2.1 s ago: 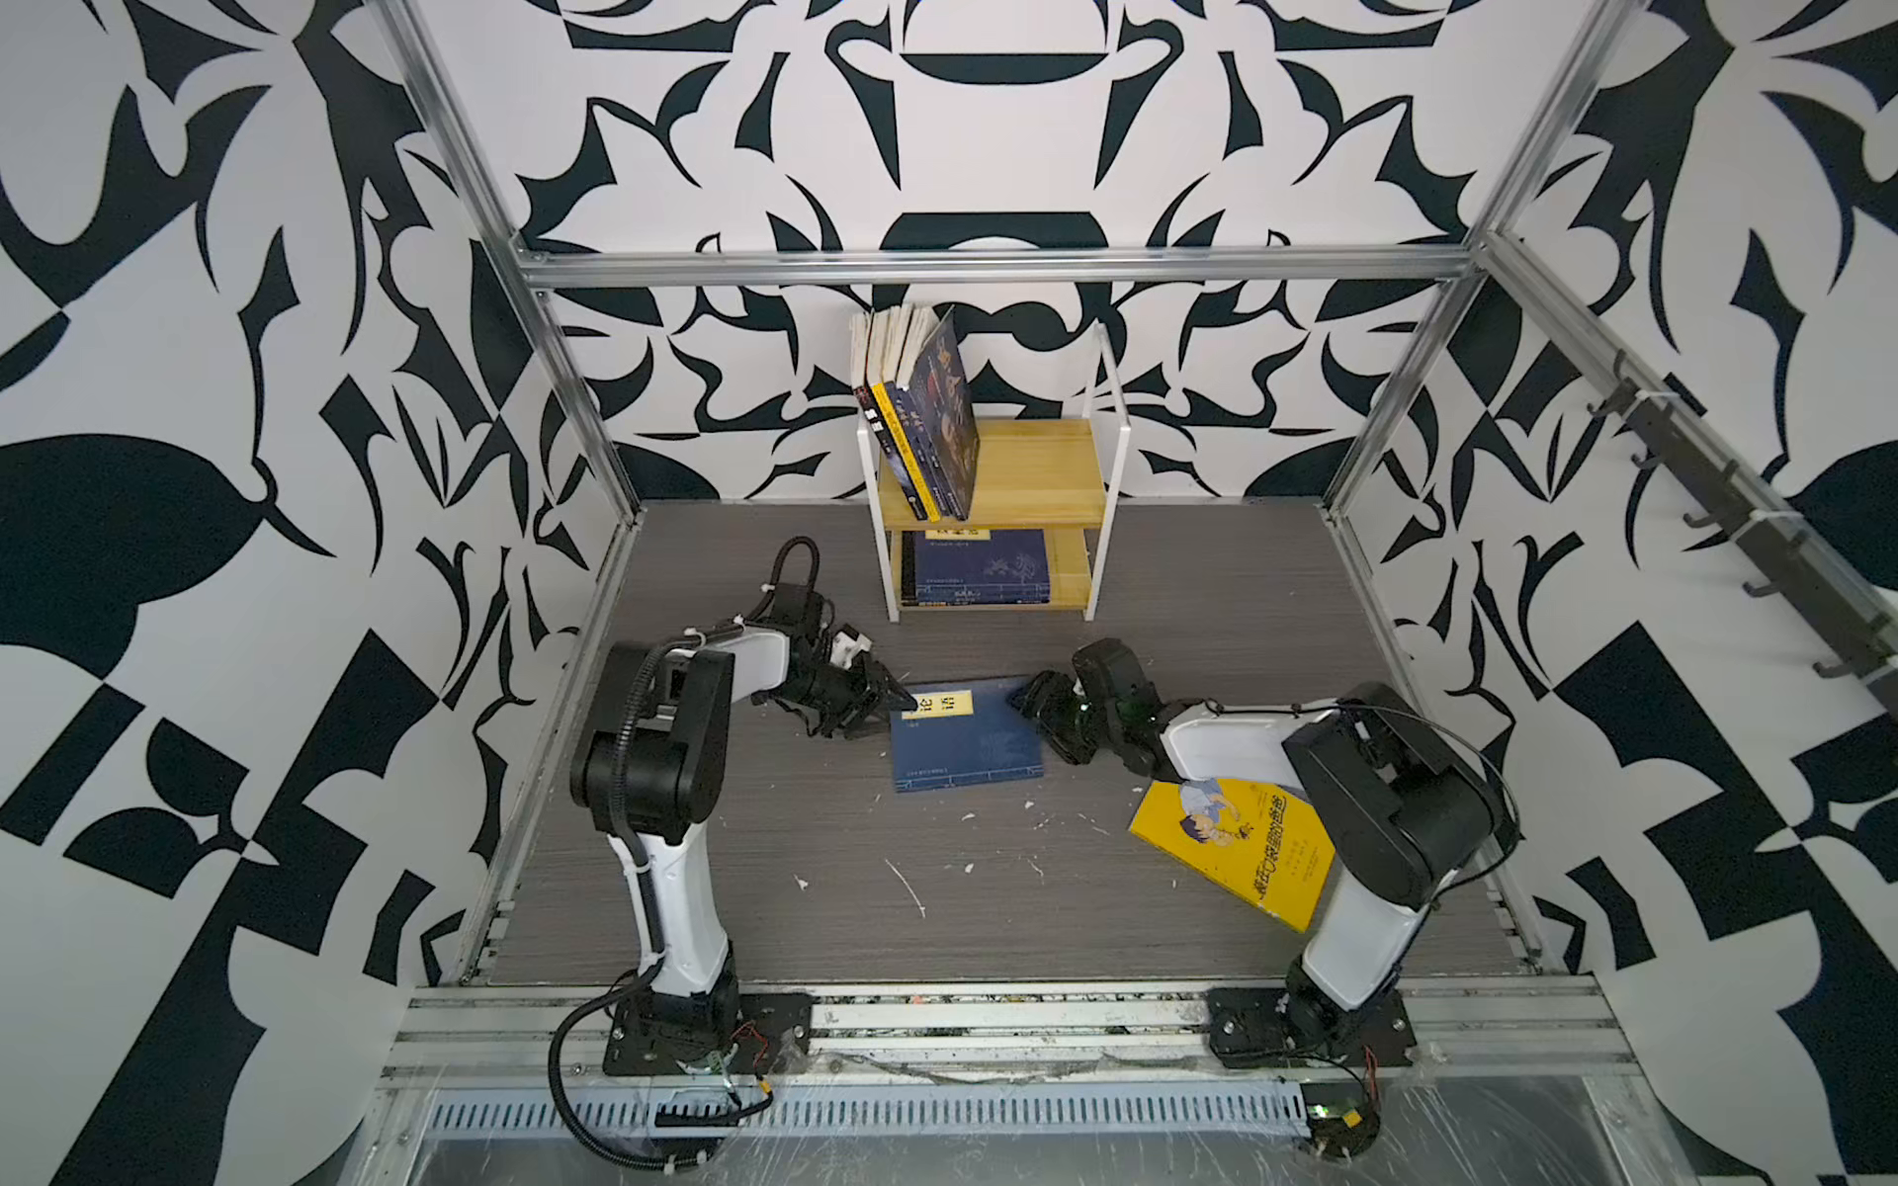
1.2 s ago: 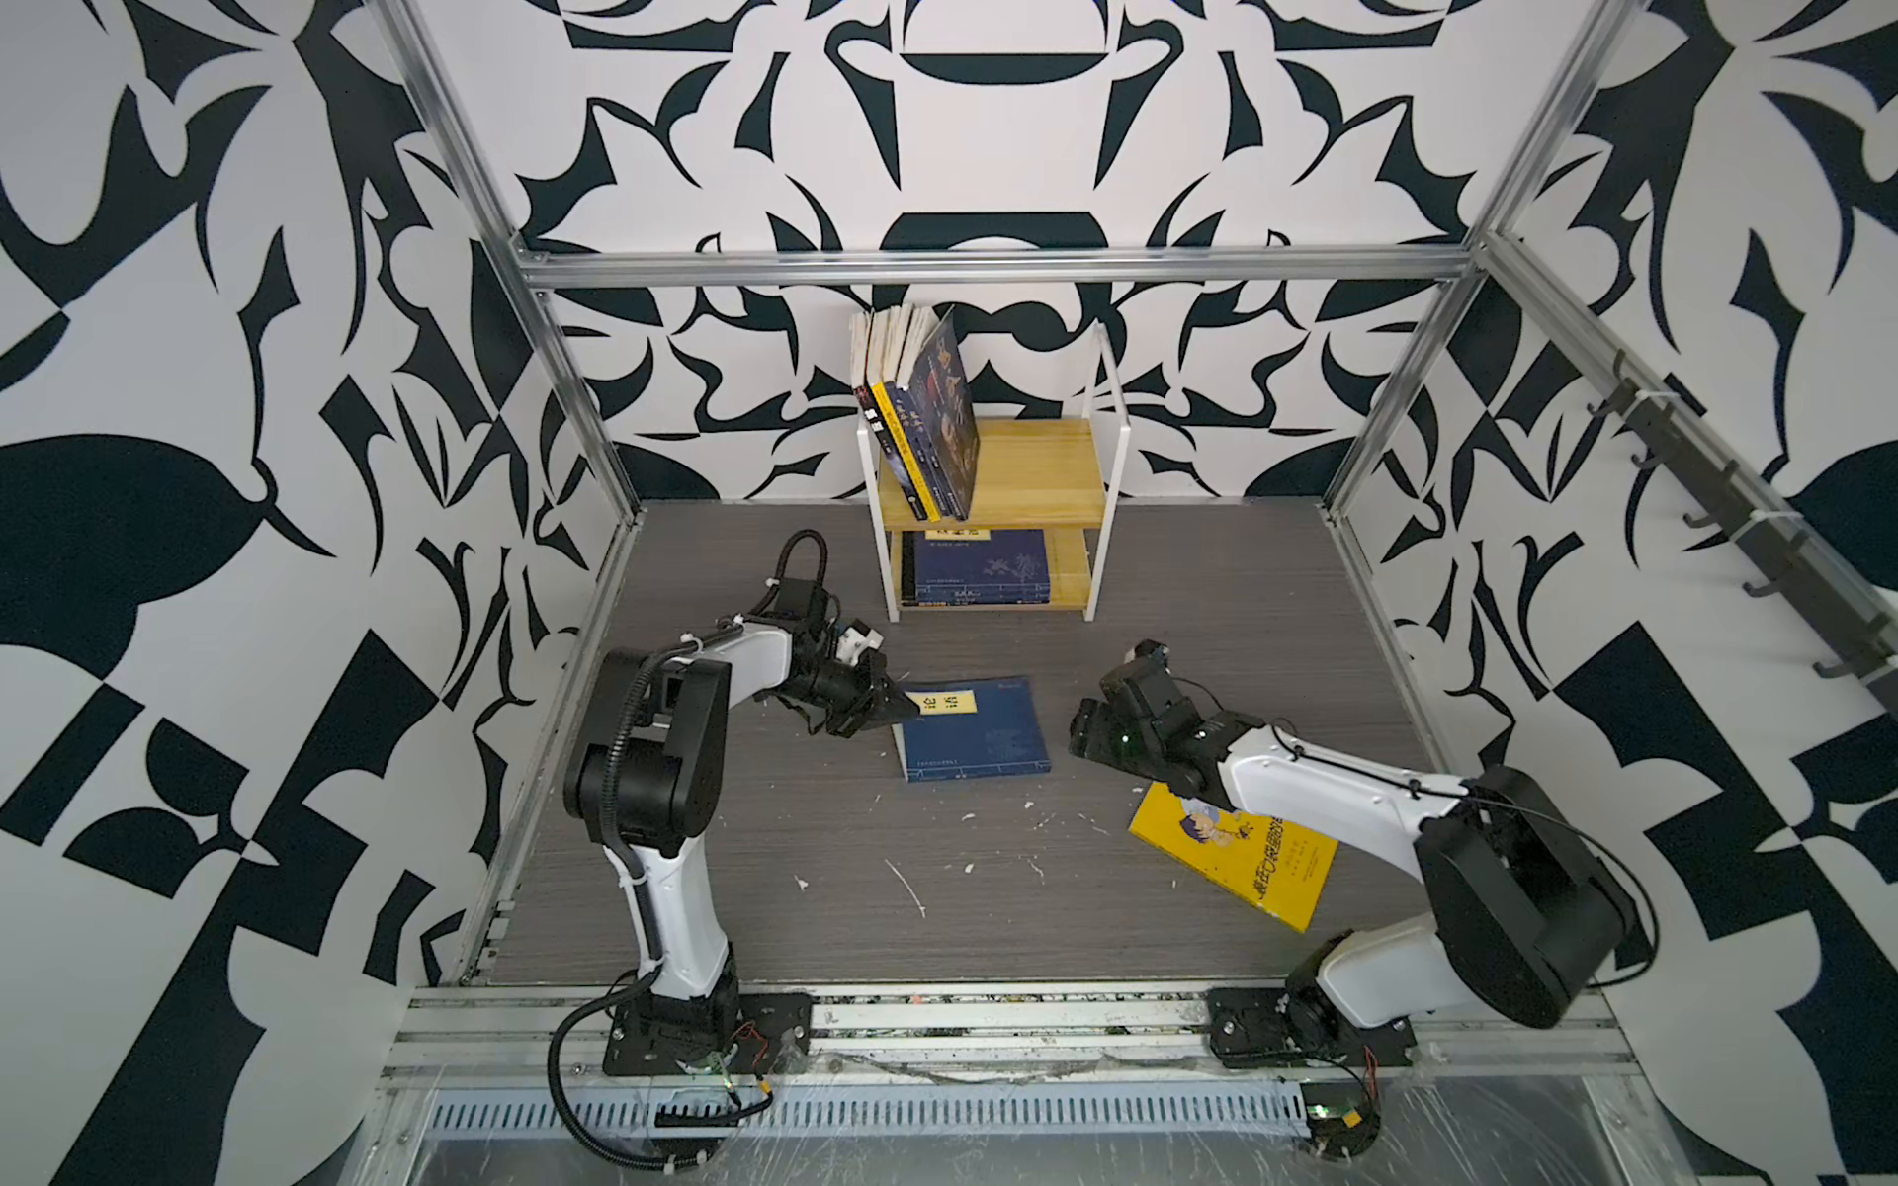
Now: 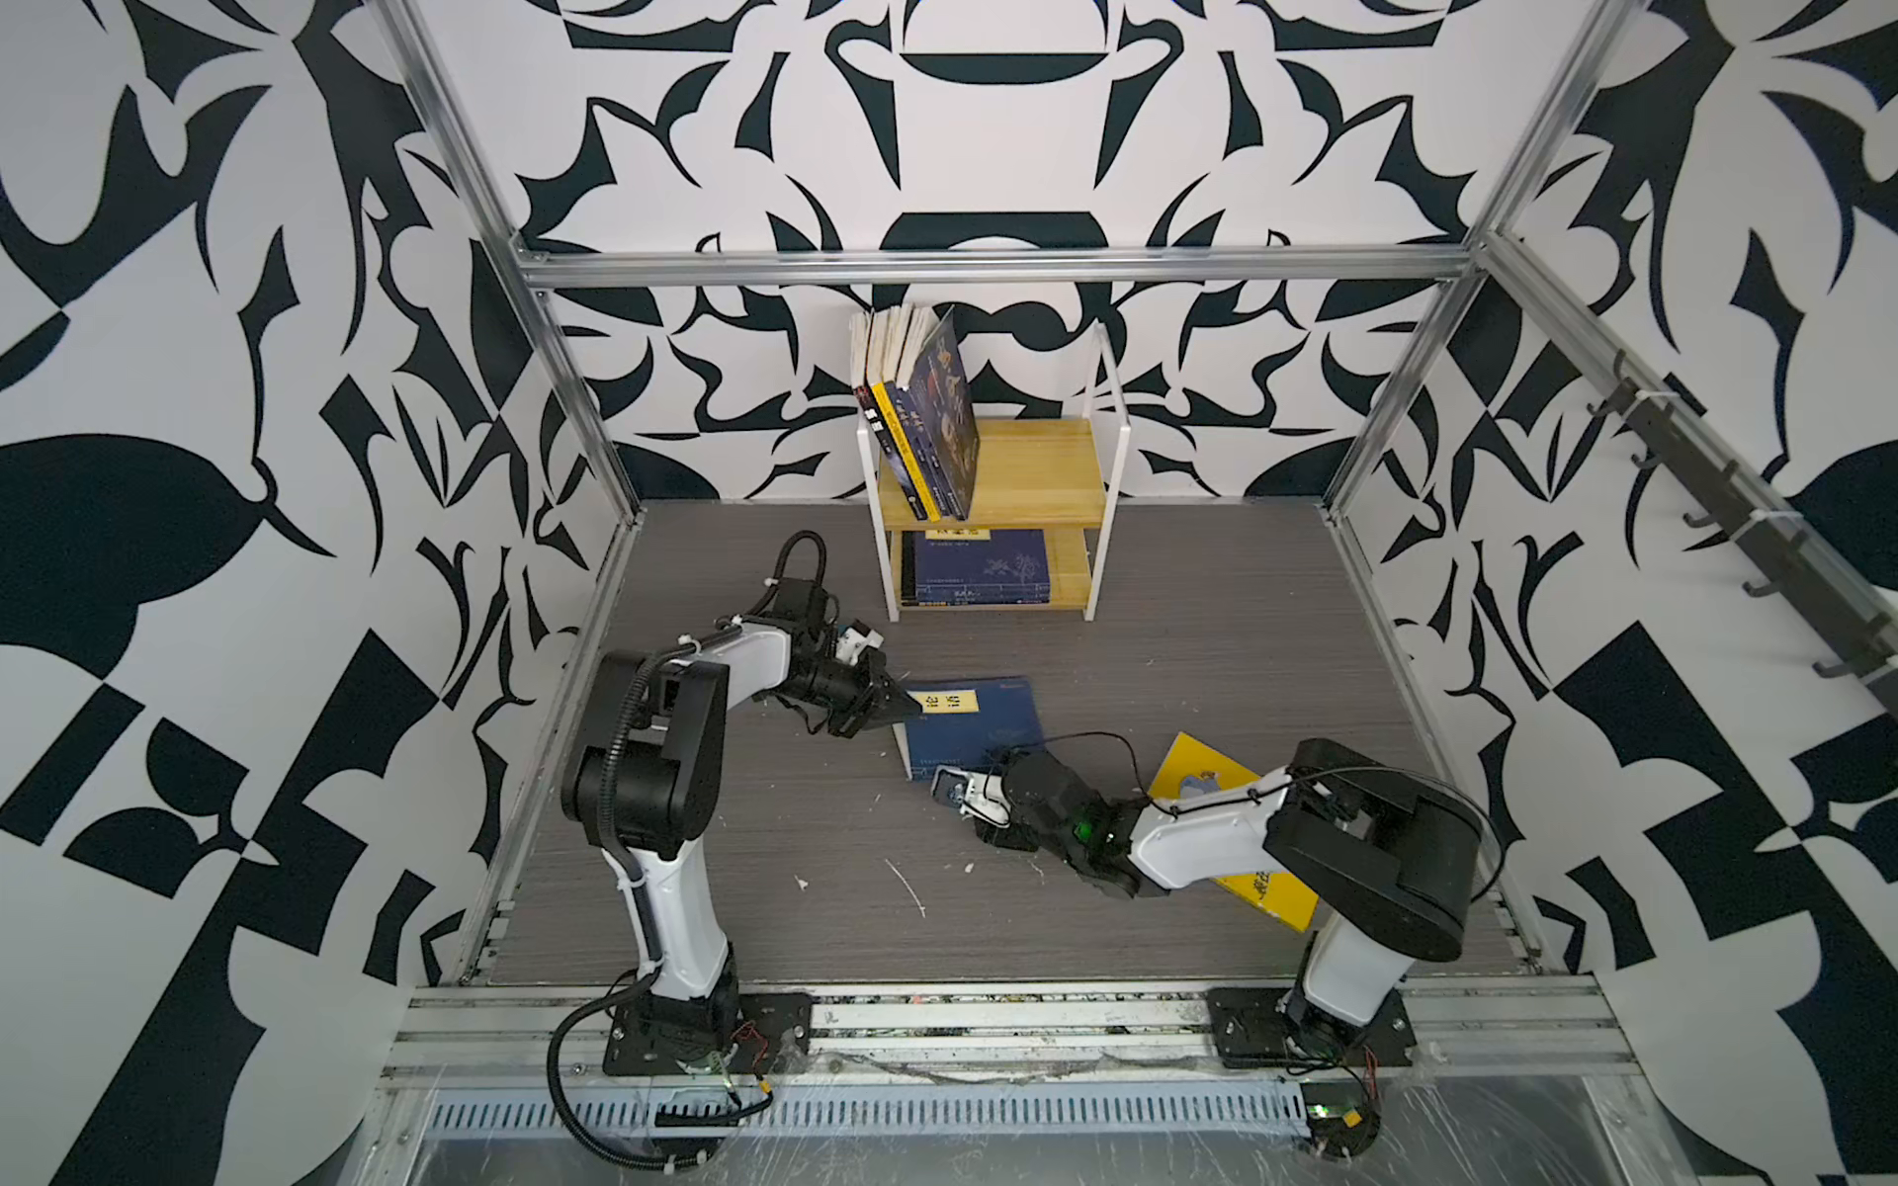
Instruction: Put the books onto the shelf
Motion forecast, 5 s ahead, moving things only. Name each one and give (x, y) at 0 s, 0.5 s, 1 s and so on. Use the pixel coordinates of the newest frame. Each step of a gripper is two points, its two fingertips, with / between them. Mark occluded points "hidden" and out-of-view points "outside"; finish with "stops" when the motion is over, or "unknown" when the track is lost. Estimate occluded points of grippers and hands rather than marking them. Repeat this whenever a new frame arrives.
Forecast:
blue book with yellow label: (973, 726) (964, 729) (1002, 682) (1011, 608) (1010, 577) (1002, 576) (993, 575) (988, 572) stops
robot's left gripper: (919, 713)/(920, 712) (903, 723)/(924, 701) (808, 708)/(851, 681) (749, 699)/(802, 674) stops
robot's right gripper: (976, 797)/(990, 752) (986, 762)/(986, 761) (1024, 709)/(1024, 708) (1028, 637)/(1028, 636) (1025, 595)/(1025, 595) (1010, 590)/(1011, 590) (1001, 609)/(1001, 608) (993, 610)/(994, 605) (997, 606)/(997, 598) (997, 626)/(996, 600) (997, 604)/(998, 576)

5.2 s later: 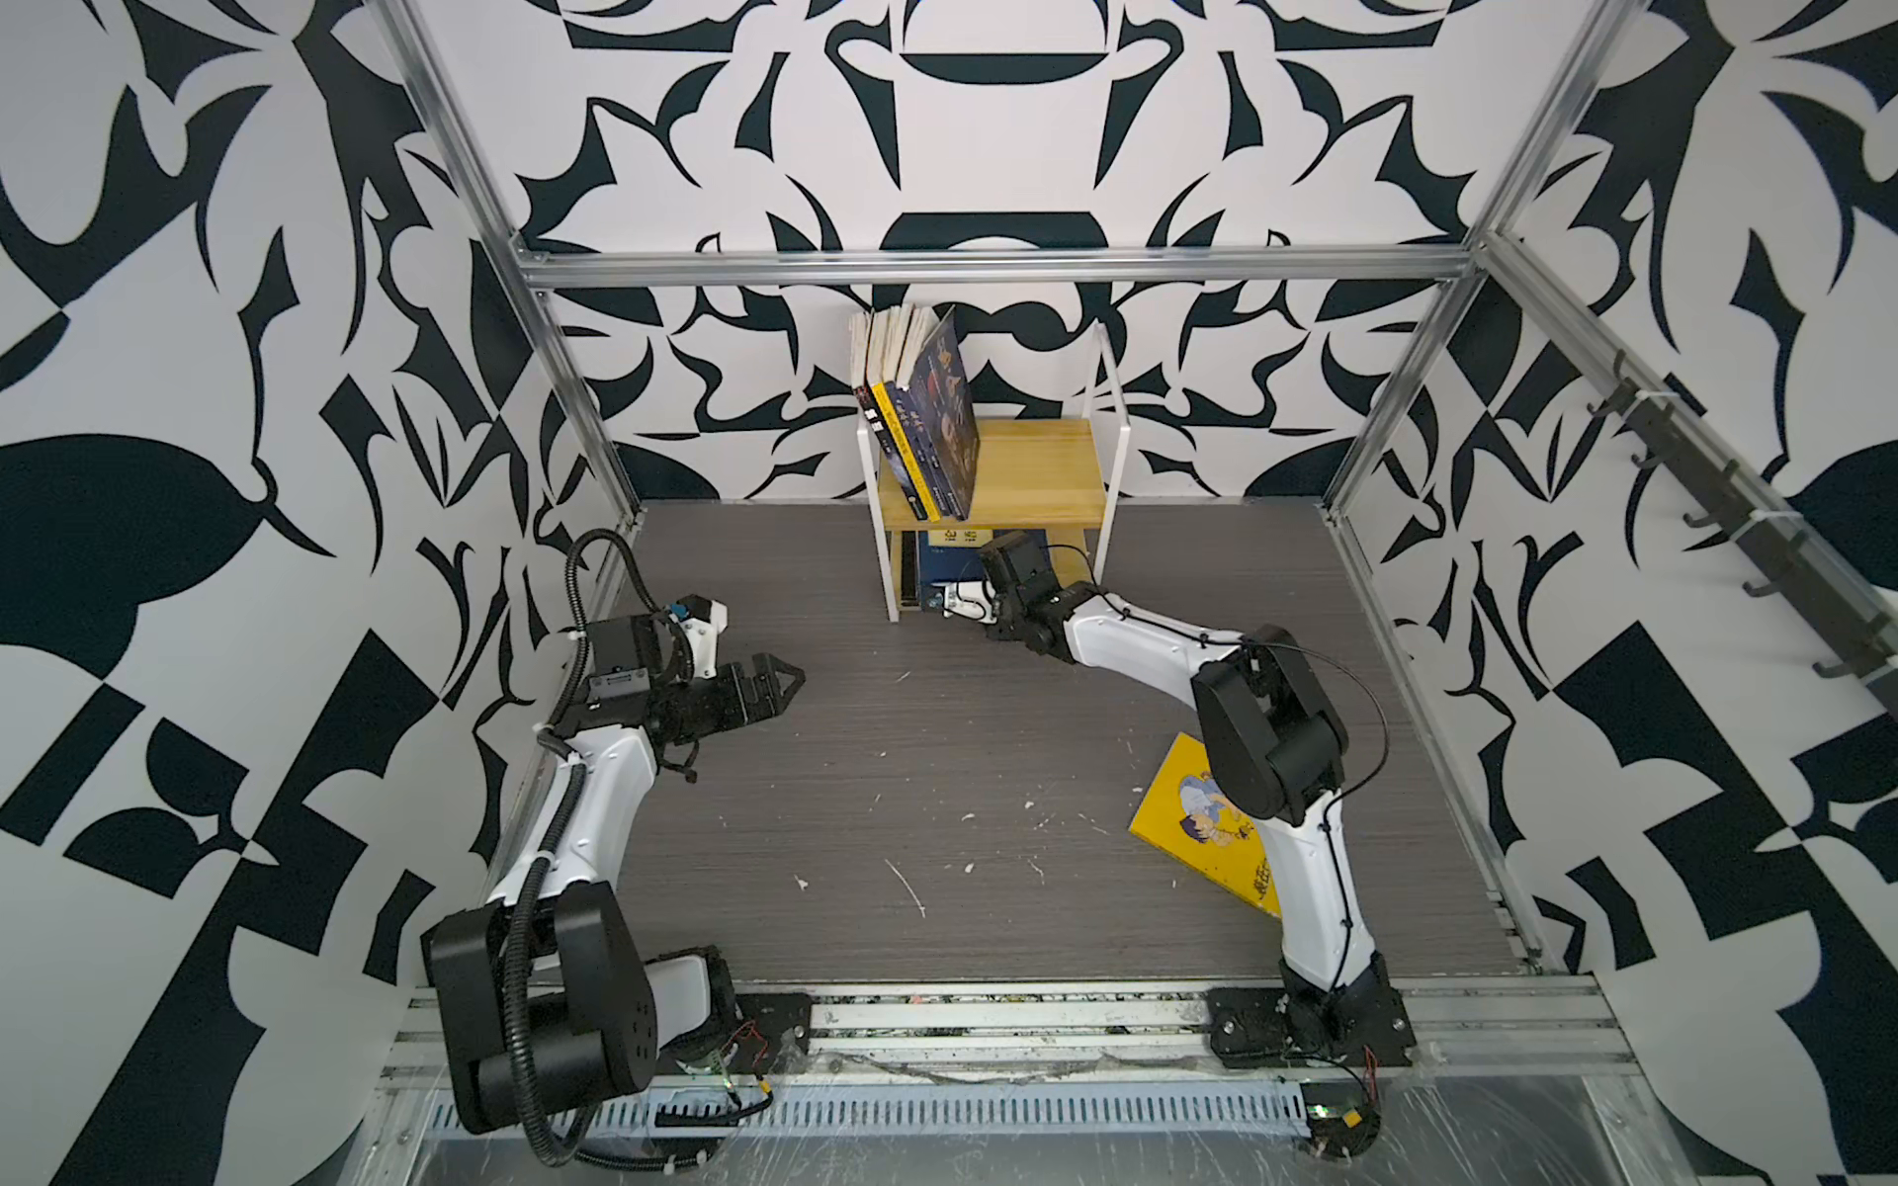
robot's right gripper: (993, 602)/(994, 575) (977, 607)/(979, 578) (982, 612)/(985, 582) (980, 599)/(983, 578) (976, 597)/(979, 570) (1008, 591)/(1012, 563) (1016, 586)/(1020, 560) (1014, 583)/(1019, 557) (1047, 612)/(1080, 574) (1171, 699)/(1221, 703) (1286, 771)/(1338, 822)

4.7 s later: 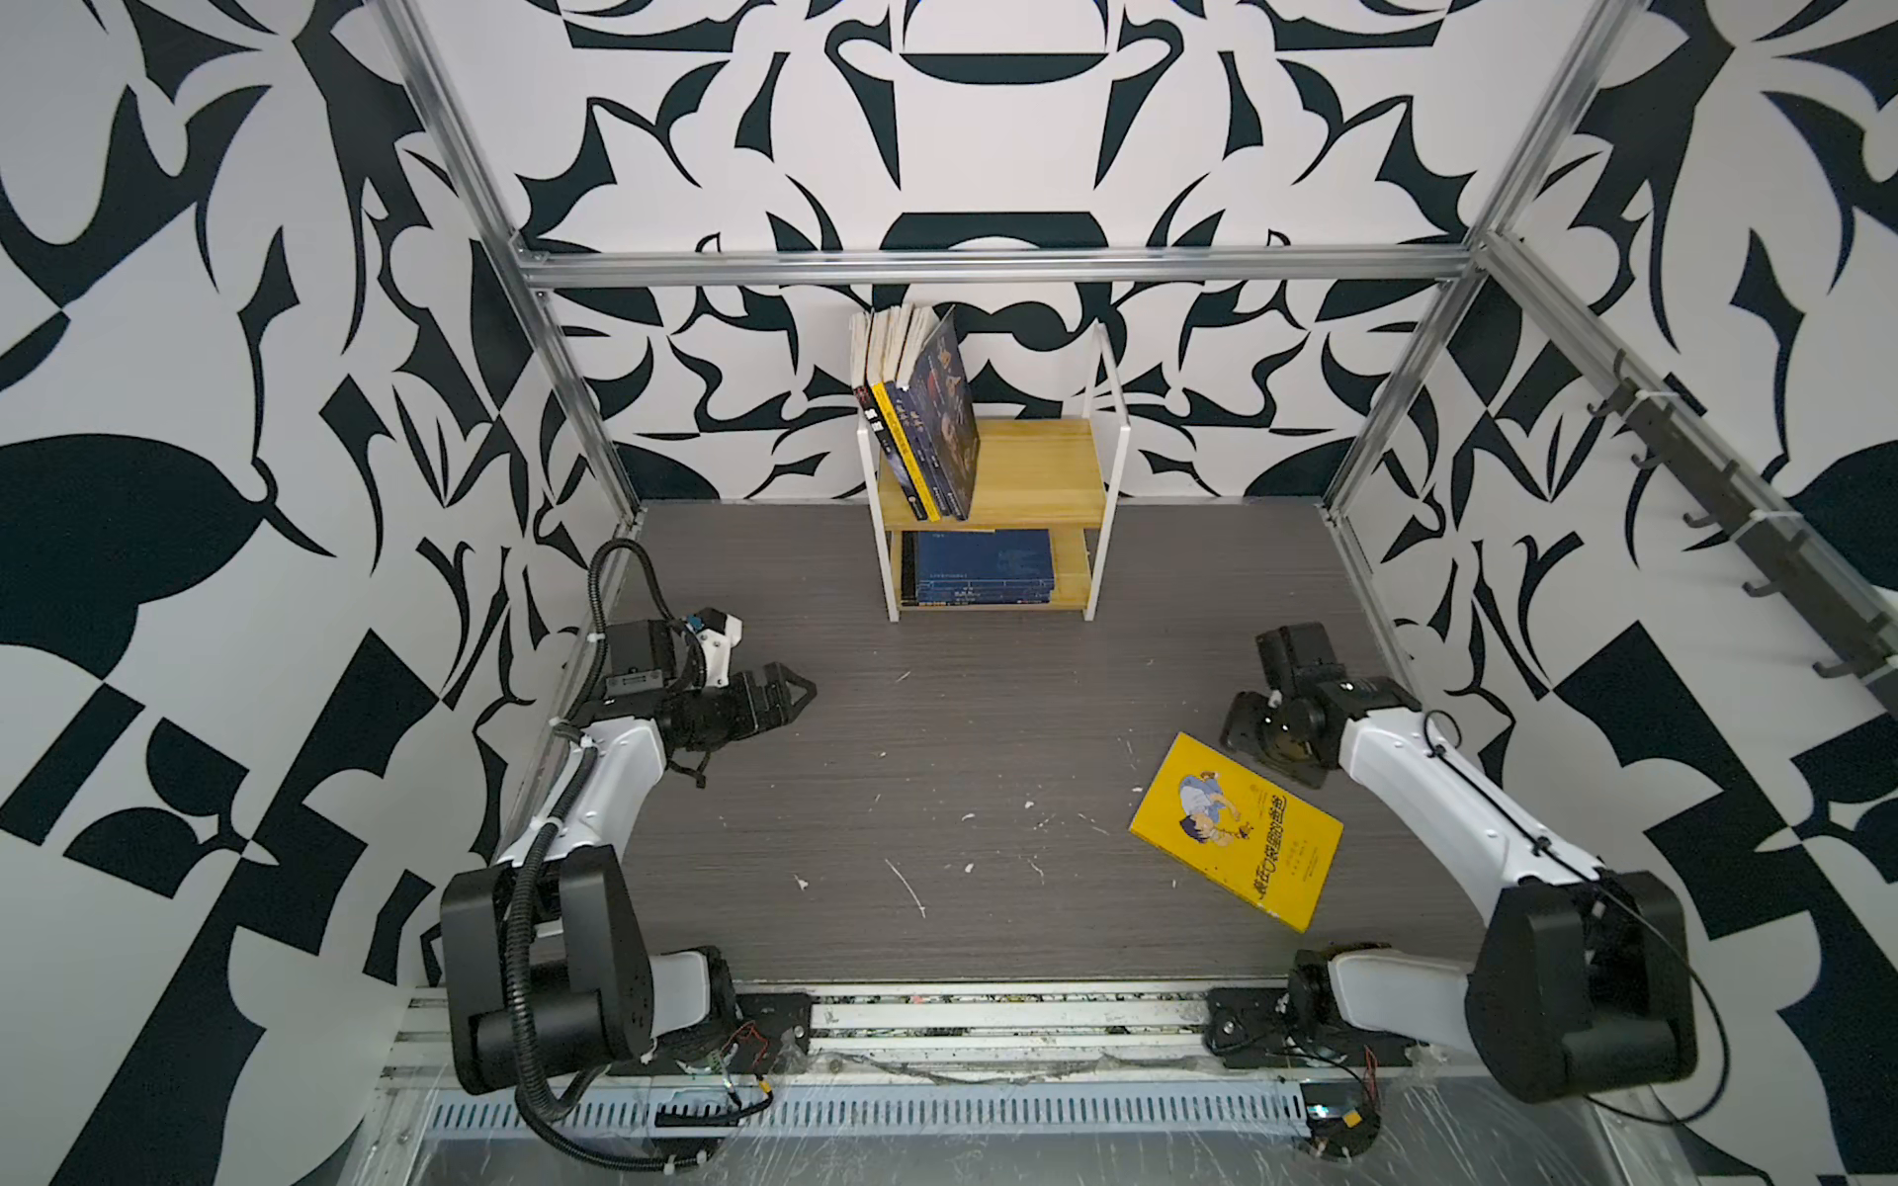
yellow book: (1237, 830) (1237, 830) (1228, 824) (1156, 795) (1084, 765) (1017, 741) (970, 741) (956, 741) (957, 737) stops
robot's left gripper: (759, 710)/(811, 690) (758, 708)/(810, 688) (758, 709)/(811, 688) (780, 704)/(830, 683) (825, 708)/(873, 684) (855, 721)/(898, 691) (861, 731)/(904, 697) (871, 733)/(905, 704) (884, 721)/(894, 712) (892, 711)/(894, 709) (893, 702)/(896, 700)
robot's right gripper: (1229, 734)/(1280, 757) (1306, 811)/(1351, 872) (1275, 820)/(1312, 875) (1220, 790)/(1258, 831) (1150, 742)/(1188, 767) (1046, 721)/(1082, 737) (1007, 719)/(1042, 734) (1000, 715)/(1034, 730) (1000, 715)/(1034, 729) (1033, 740)/(1083, 747) (1060, 746)/(1113, 724)

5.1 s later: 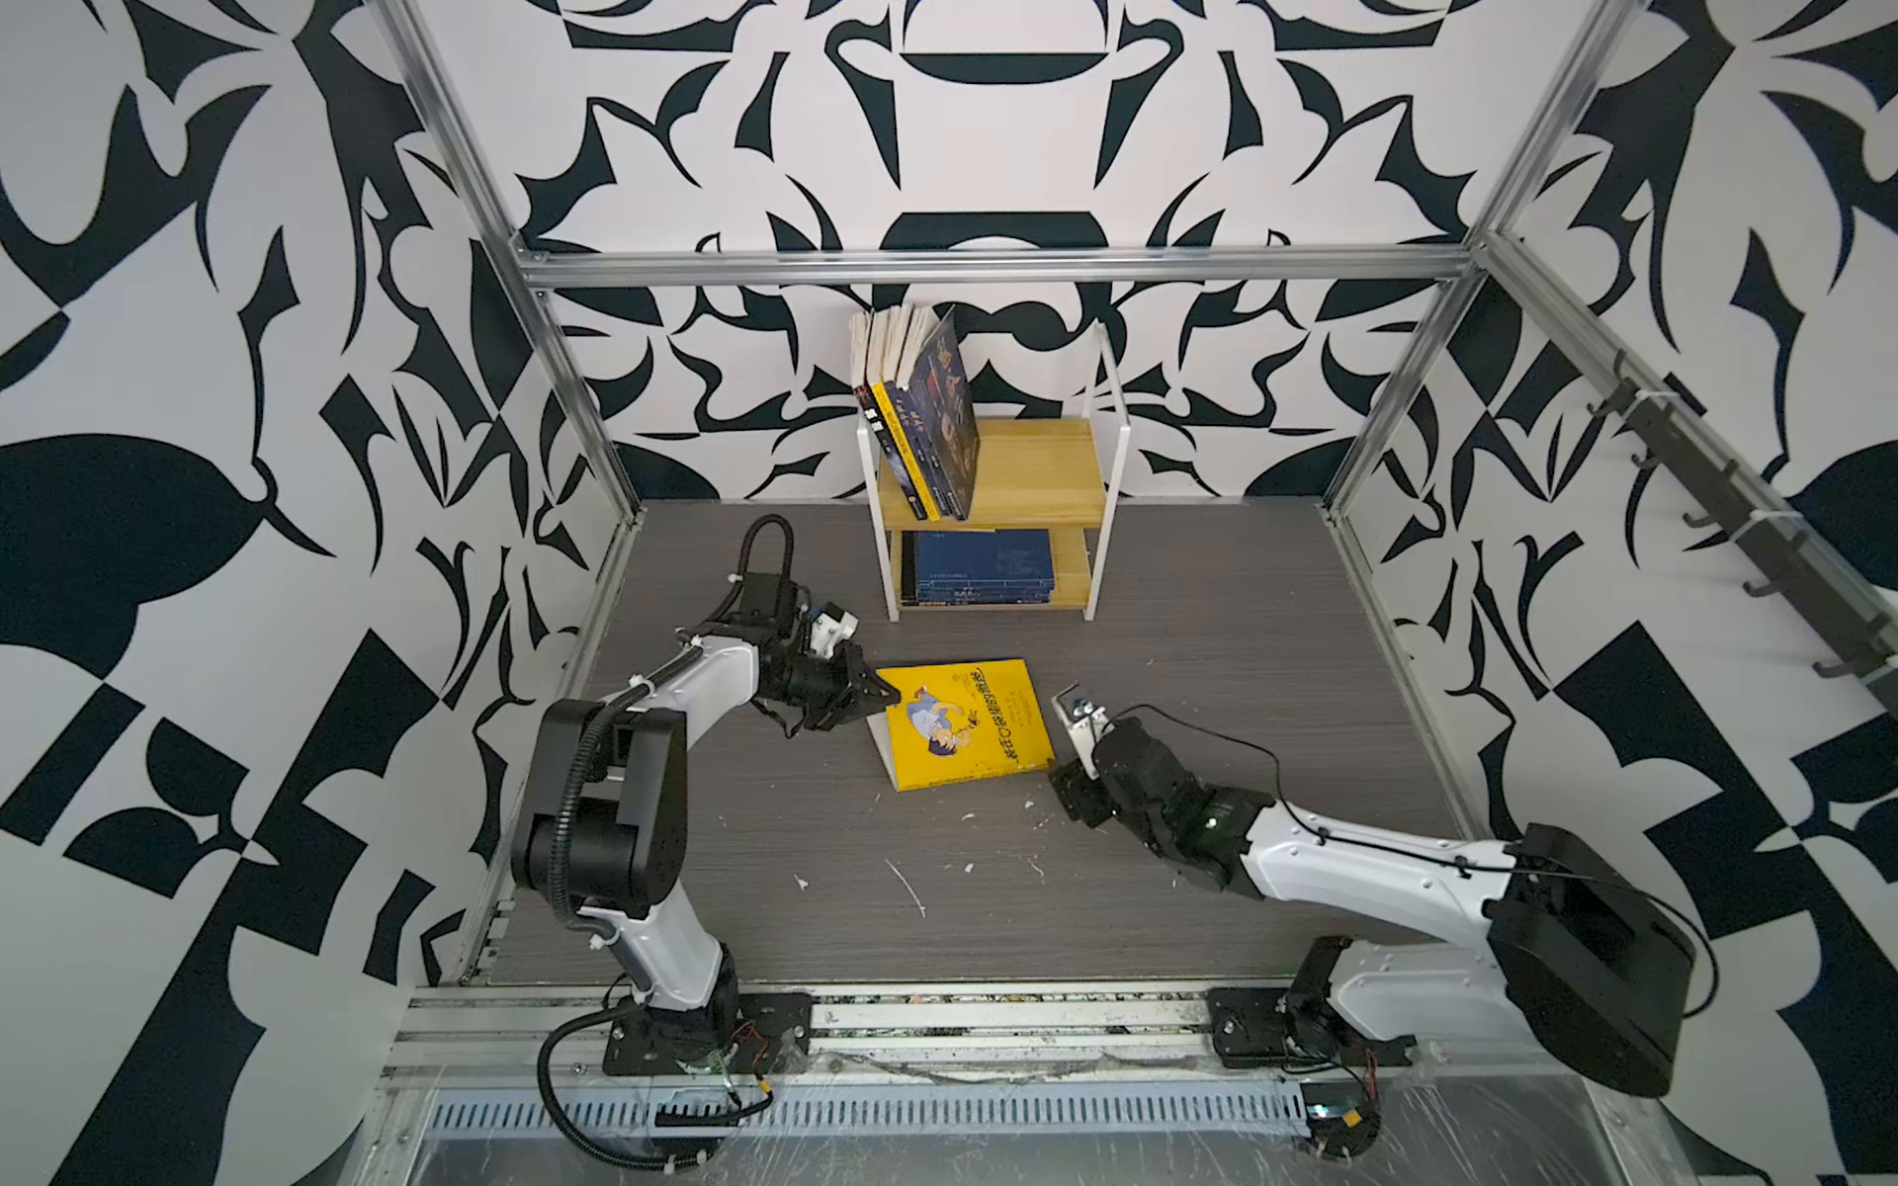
yellow book: (964, 723) (964, 720) (964, 720) (958, 720) (960, 695) (959, 639) (1011, 537) (1071, 406) (1008, 406) (996, 403) (970, 407)
robot's left gripper: (894, 700)/(896, 698) (896, 695)/(898, 693) (895, 695)/(898, 693) (867, 699)/(891, 678) (775, 675)/(811, 646) (707, 674)/(761, 645) (707, 677)/(761, 648) (695, 670)/(756, 647) (658, 655)/(733, 649) (670, 657)/(744, 653) (675, 657)/(748, 654)
robot's right gripper: (1048, 761)/(1097, 728) (984, 811)/(1003, 759) (960, 775)/(975, 738) (973, 744)/(974, 742) (983, 734)/(985, 732) (1003, 700)/(1004, 698) (1023, 603)/(1025, 602) (1069, 458)/(1073, 457) (1013, 436)/(1016, 435) (992, 435)/(995, 435) (964, 441)/(970, 440)

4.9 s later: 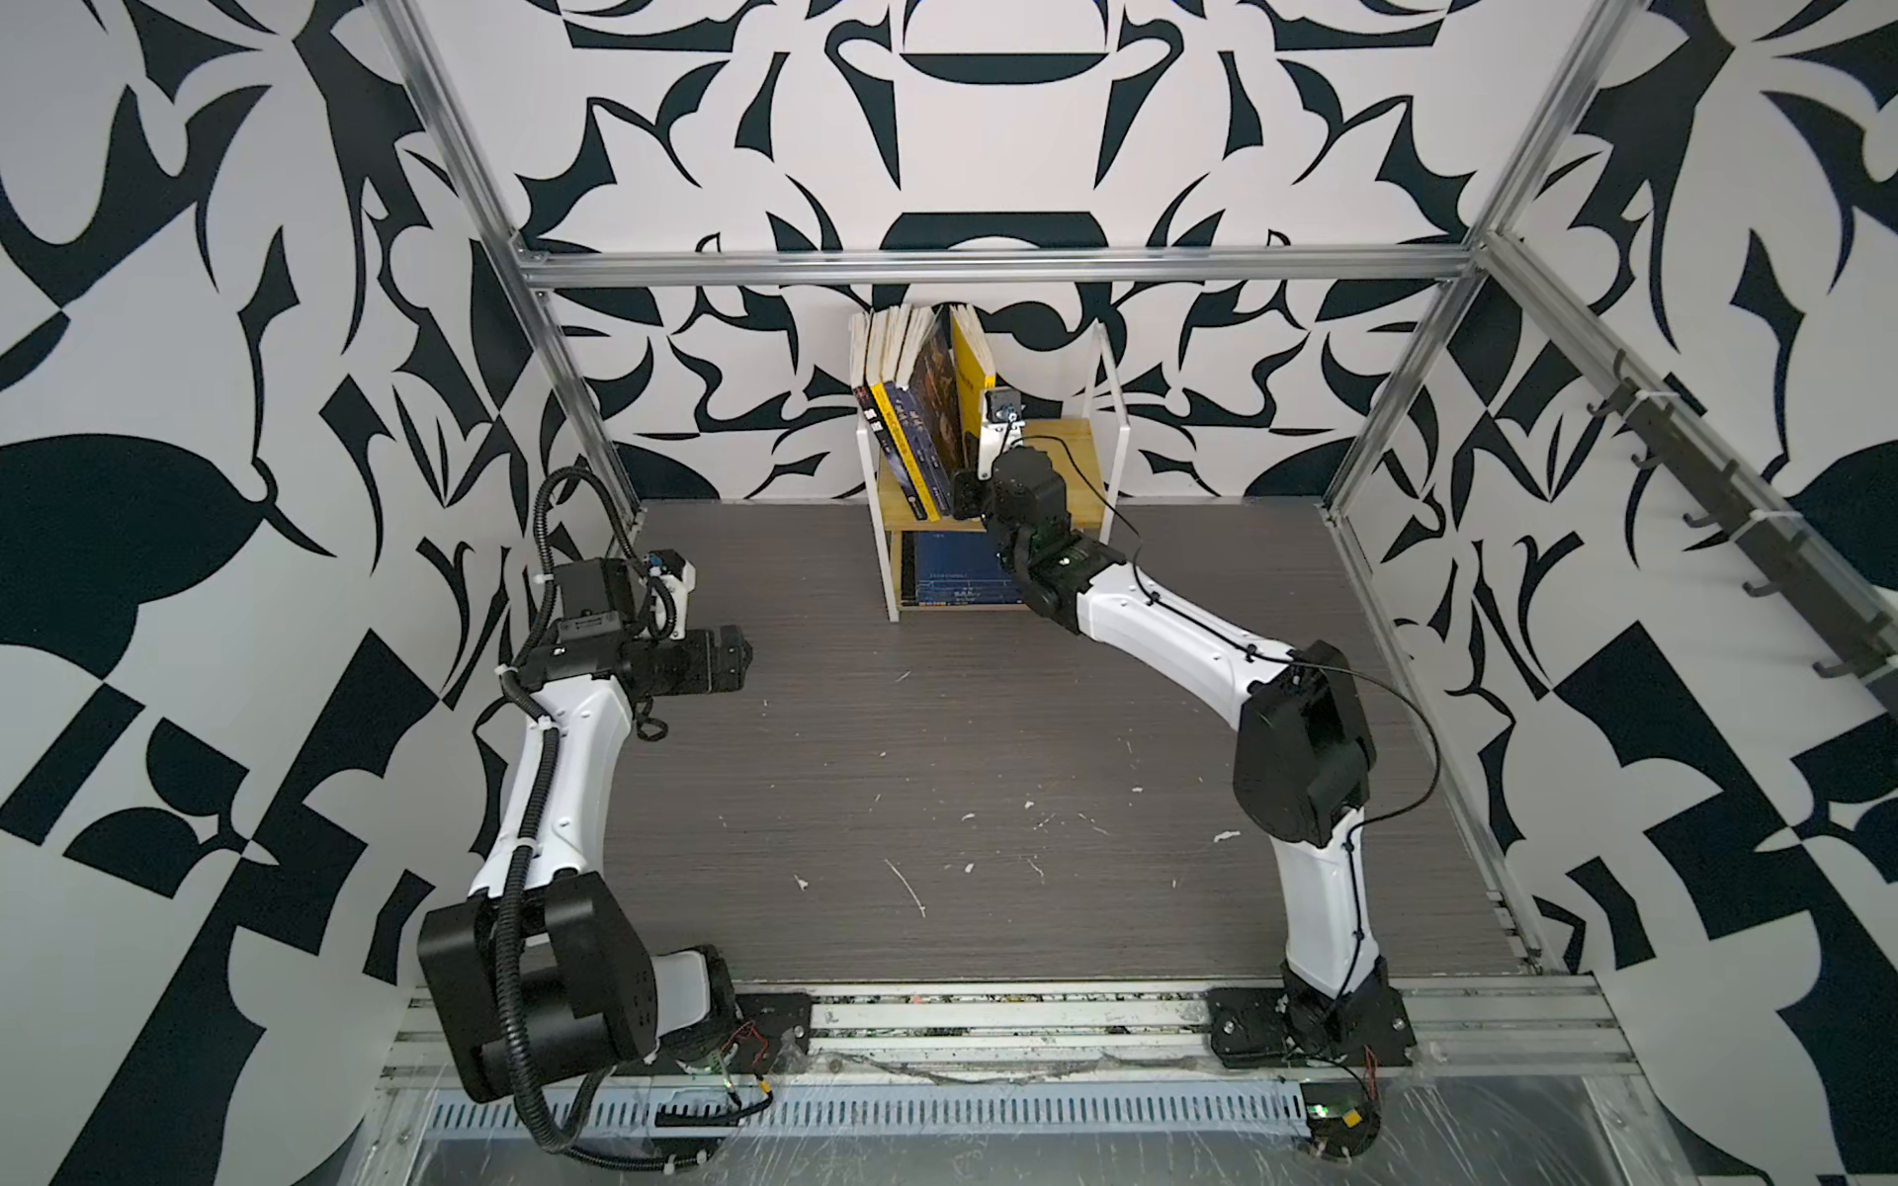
robot's right gripper: (968, 440)/(971, 439) (946, 456)/(964, 451) (961, 510)/(986, 498) (1010, 484)/(1014, 483) (1014, 452)/(1014, 452) (983, 429)/(983, 429) (985, 430)/(985, 430) (1008, 343)/(1008, 343) (1047, 288)/(1090, 274) (1143, 374)/(1225, 348) (1279, 491)/(1372, 482)

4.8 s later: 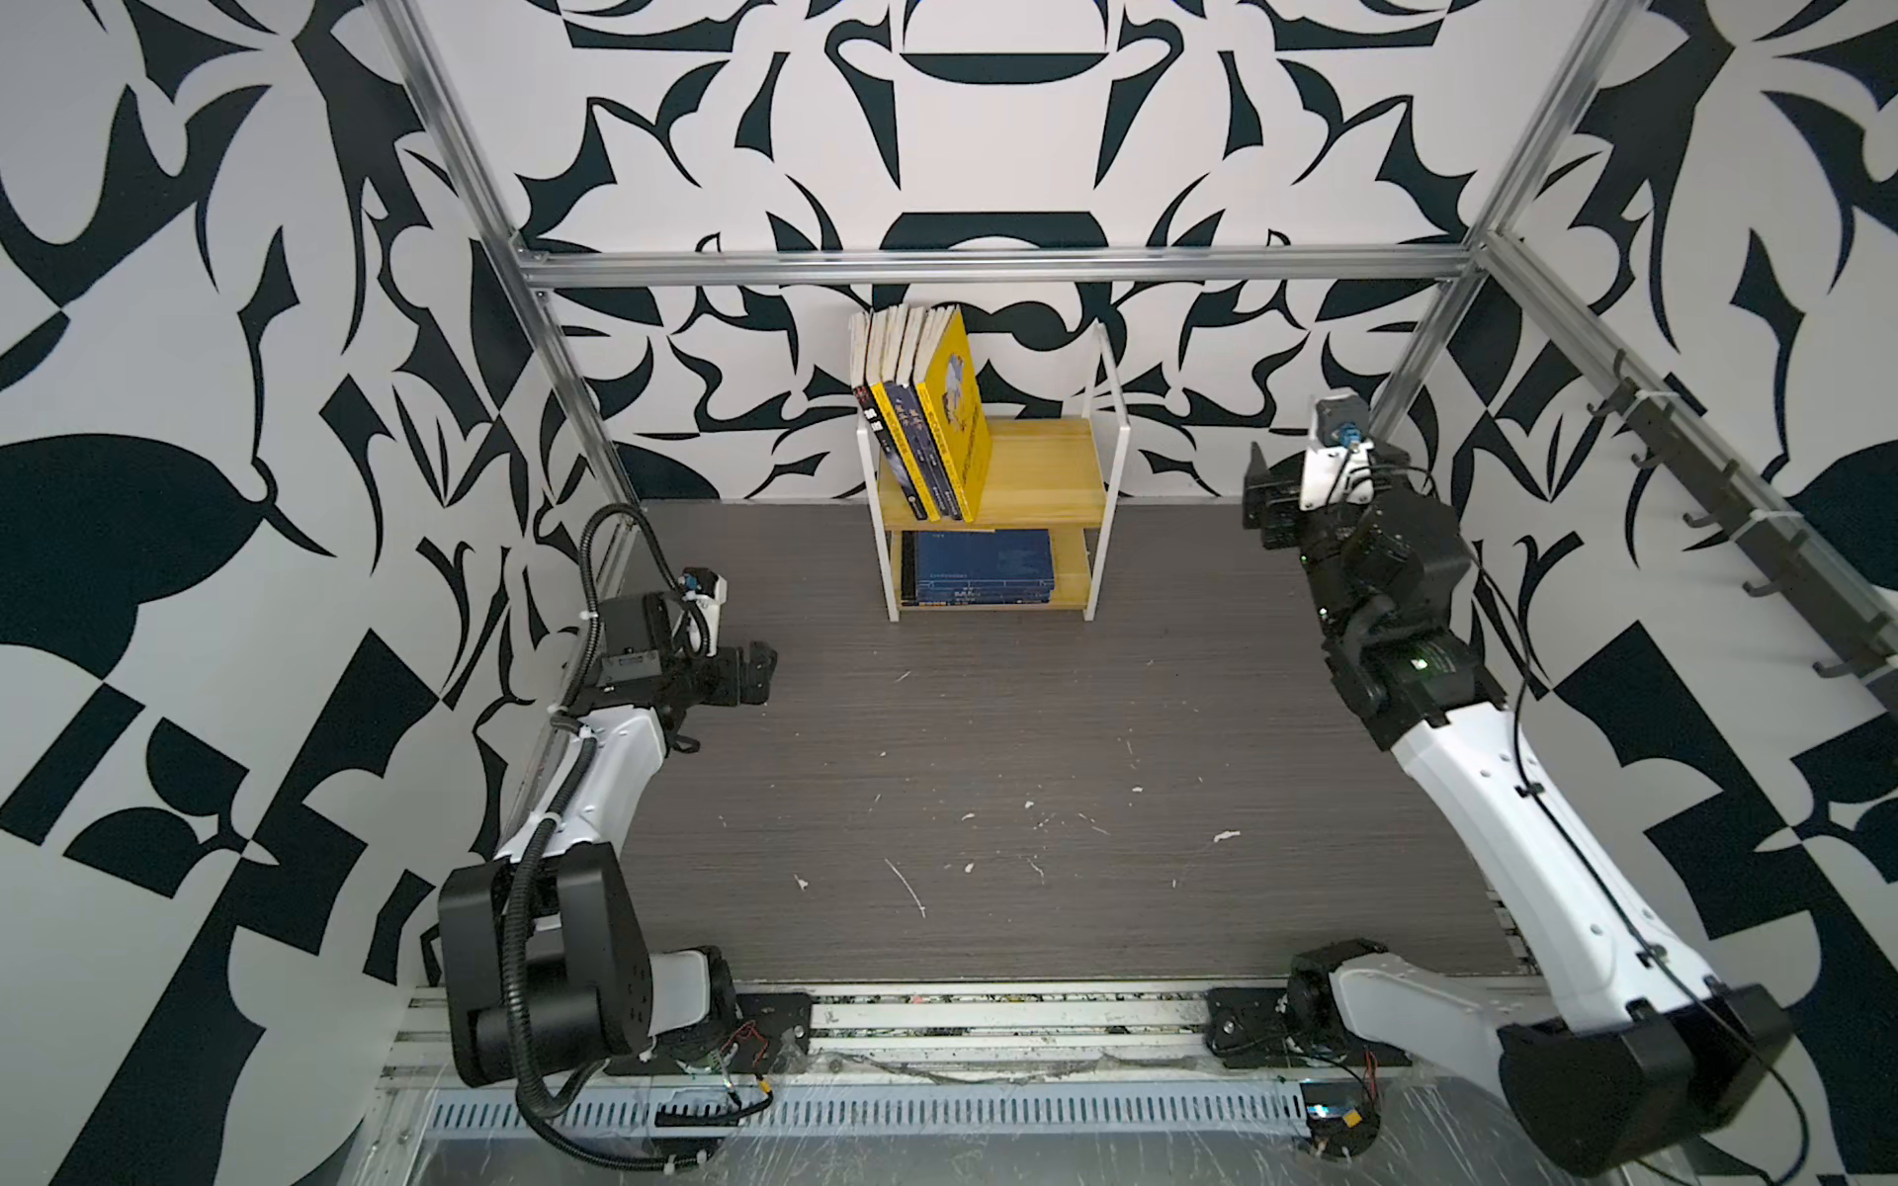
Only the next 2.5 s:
robot's right gripper: (1254, 441)/(1344, 427) (1250, 603)/(1338, 603) (1224, 679)/(1302, 683) (1201, 685)/(1273, 686) stops

